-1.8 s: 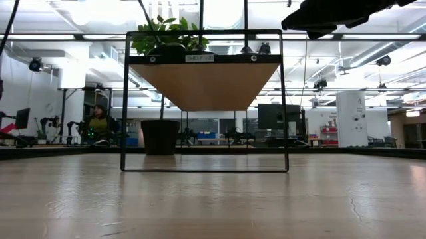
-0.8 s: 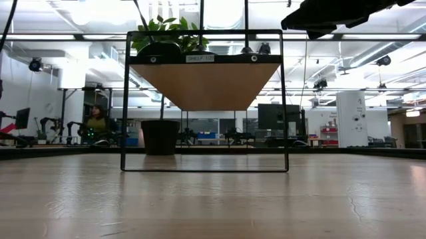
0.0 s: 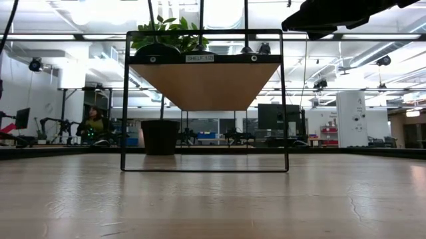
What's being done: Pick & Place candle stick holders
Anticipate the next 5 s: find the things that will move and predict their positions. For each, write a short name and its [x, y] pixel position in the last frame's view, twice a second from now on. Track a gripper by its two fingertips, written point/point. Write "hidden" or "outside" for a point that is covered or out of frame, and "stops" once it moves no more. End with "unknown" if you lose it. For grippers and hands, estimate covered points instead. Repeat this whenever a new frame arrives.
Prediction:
robot's right gripper: [287, 26]/[284, 28] [287, 27]/[285, 29] [287, 27]/[285, 29] [287, 28]/[285, 30] [286, 29]/[284, 31] [286, 29]/[284, 31] [286, 29]/[284, 31] [286, 29]/[284, 31] [286, 25]/[284, 27] outside [308, 3]/[308, 3]

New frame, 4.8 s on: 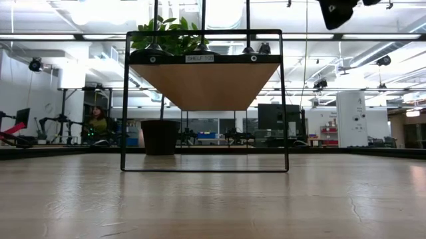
robot's left gripper: outside outside outside [63, 4]/[63, 4] [65, 7]/[64, 7] stops
robot's right gripper: outside [307, 9]/[307, 9] [294, 23]/[294, 23] [294, 37]/[294, 37] [314, 38]/[314, 38] [336, 57]/[336, 57] [345, 59]/[345, 59] [345, 62]/[345, 62] stops

